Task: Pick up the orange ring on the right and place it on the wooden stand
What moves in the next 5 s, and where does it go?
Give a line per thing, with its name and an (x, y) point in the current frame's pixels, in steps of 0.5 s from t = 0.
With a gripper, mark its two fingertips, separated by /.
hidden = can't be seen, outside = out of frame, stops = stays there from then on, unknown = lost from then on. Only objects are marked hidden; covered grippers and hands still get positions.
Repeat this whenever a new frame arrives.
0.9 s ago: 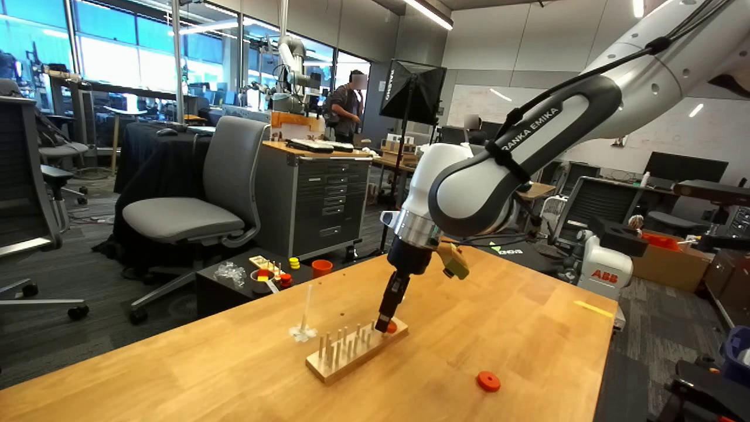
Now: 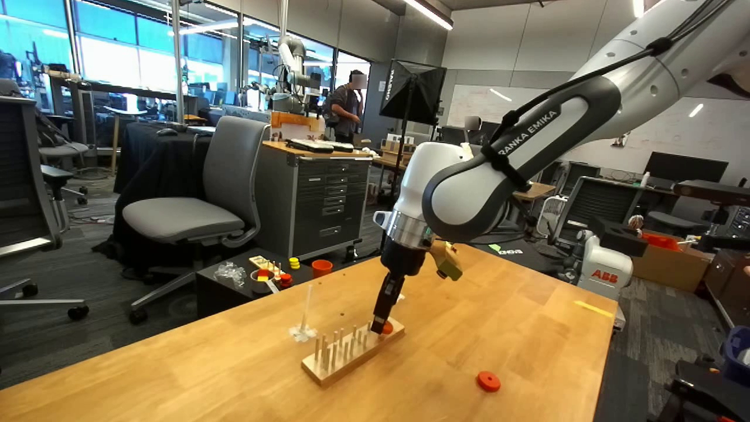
orange ring: (384, 328) (385, 327) (385, 325) (395, 331) (401, 326) (386, 311) (383, 312) (381, 323) stops
gripper: (380, 322)/(376, 331) (380, 316)/(375, 326) (379, 315)/(373, 326) (391, 329)/(390, 340) (393, 320)/(394, 332) (379, 305)/(378, 315) (377, 306)/(374, 315) (377, 319)/(373, 328) stops

